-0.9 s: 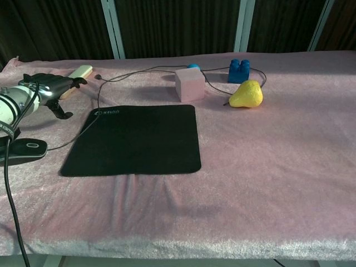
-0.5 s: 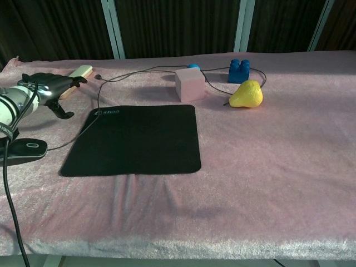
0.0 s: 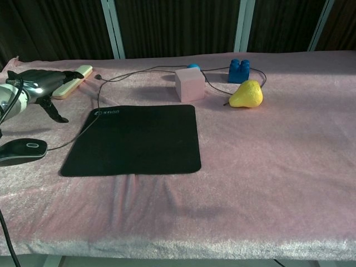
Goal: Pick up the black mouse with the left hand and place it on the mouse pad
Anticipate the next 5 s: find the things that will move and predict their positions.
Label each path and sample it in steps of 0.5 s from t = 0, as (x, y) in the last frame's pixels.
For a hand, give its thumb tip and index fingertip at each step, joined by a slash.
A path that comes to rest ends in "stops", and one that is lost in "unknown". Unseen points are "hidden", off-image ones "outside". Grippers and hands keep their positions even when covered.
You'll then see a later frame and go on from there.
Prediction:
black wired mouse: (22, 152) (22, 152) (22, 152) (22, 152) (22, 152) (19, 151) (23, 147) (57, 141) (114, 143) (119, 144) (119, 142)
five-fingered robot hand: (68, 121)/(83, 77) (51, 125)/(69, 75) (30, 151)/(55, 100) (36, 159)/(58, 109) (32, 160)/(51, 121) (26, 160)/(40, 129) (30, 158)/(39, 132) (61, 154)/(69, 131) (116, 156)/(126, 134) (121, 157)/(137, 127) (104, 157)/(131, 115)

